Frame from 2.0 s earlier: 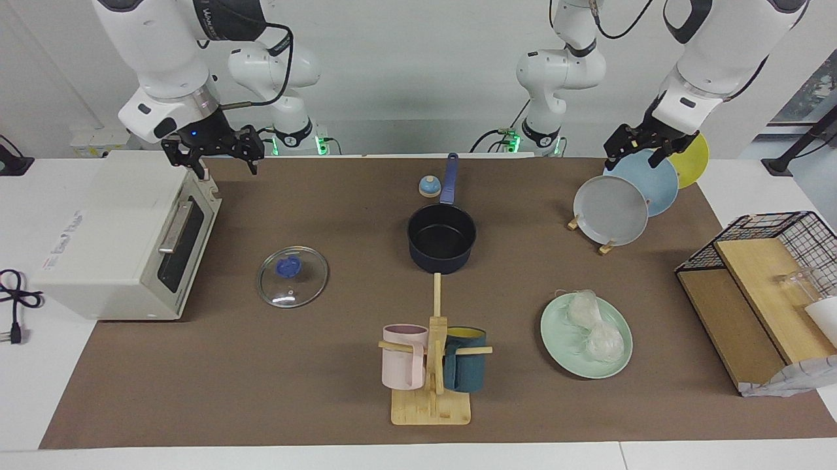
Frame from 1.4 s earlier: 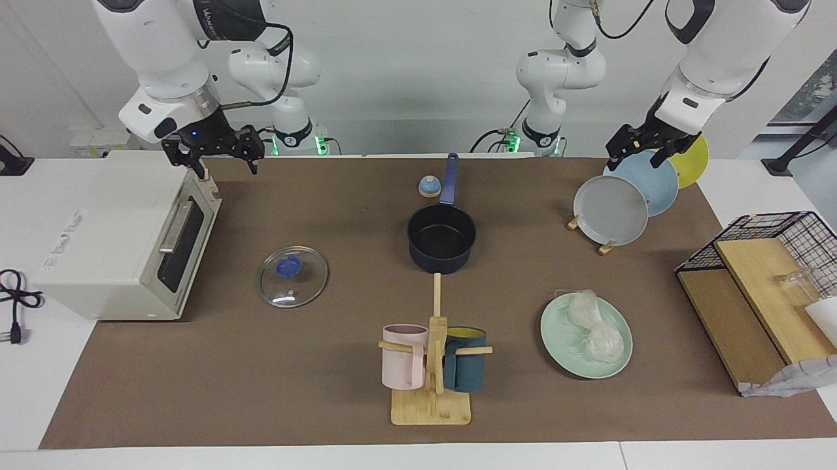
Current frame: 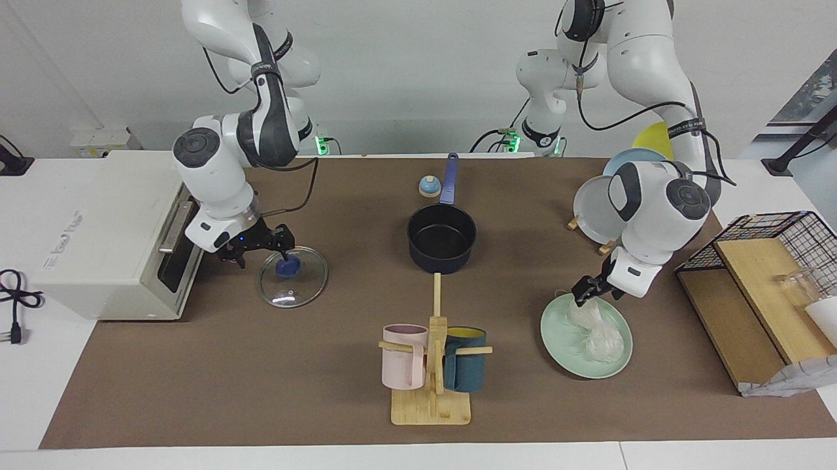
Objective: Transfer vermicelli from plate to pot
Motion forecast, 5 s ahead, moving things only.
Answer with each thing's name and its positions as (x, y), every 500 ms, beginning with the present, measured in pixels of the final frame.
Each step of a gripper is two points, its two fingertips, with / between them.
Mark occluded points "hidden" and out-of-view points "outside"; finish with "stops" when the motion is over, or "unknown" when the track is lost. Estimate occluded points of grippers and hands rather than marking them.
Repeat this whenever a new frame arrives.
white vermicelli bundle: (595, 329) (596, 330) (596, 332) (586, 307) (514, 246) (436, 215) (434, 224) (438, 232) stops
glass lid with blue knob: (292, 275) (292, 275) (292, 275) (292, 275) (290, 275) (284, 272) (282, 267) (288, 265) (297, 259) (356, 239) (429, 224)
robot's left gripper: (580, 311)/(613, 303) (572, 320)/(606, 313) (580, 322)/(597, 318) (595, 308)/(601, 307) (505, 216)/(511, 214) (421, 199)/(426, 198) (428, 215)/(433, 214) (433, 227)/(438, 227) (445, 221)/(474, 216) (522, 188)/(557, 183) (609, 180)/(648, 179)
robot's right gripper: (257, 267)/(295, 259) (265, 271)/(302, 263) (267, 270)/(303, 261) (269, 272)/(303, 262) (274, 273)/(299, 265) (264, 265)/(290, 257) (267, 259)/(295, 250) (273, 258)/(300, 249) (280, 251)/(308, 243) (371, 217)/(399, 214) (413, 217)/(439, 215)

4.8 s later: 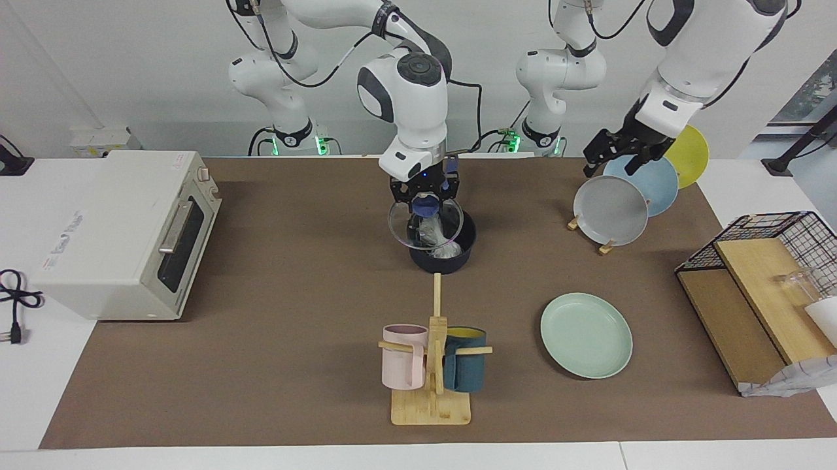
glass lid with blue knob: (426, 219) (434, 231) (443, 236) stops
robot's left gripper: (587, 174)/(625, 172) (610, 185)/(650, 183) (609, 171)/(650, 168) (601, 179)/(642, 176) (608, 178)/(650, 175) stops
robot's right gripper: (409, 210)/(435, 209) (421, 228)/(447, 228) (428, 228)/(453, 227) (427, 224)/(452, 224) (427, 224)/(452, 224) (431, 221)/(456, 222) (431, 221)/(456, 222) (428, 221)/(452, 222) (422, 221)/(453, 223) (353, 224)/(394, 228) (258, 185)/(304, 188)

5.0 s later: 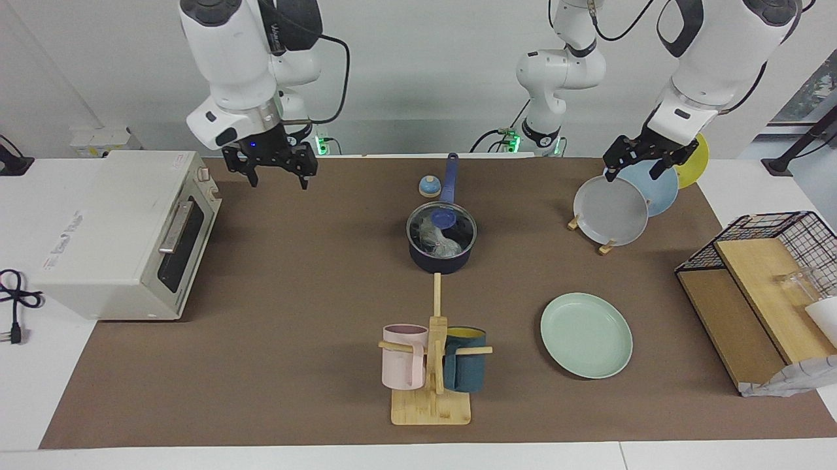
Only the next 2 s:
robot's right gripper: (256, 184)/(302, 187) (214, 173)/(260, 177) (210, 176)/(257, 180) (200, 177)/(246, 181) (196, 174)/(243, 178)

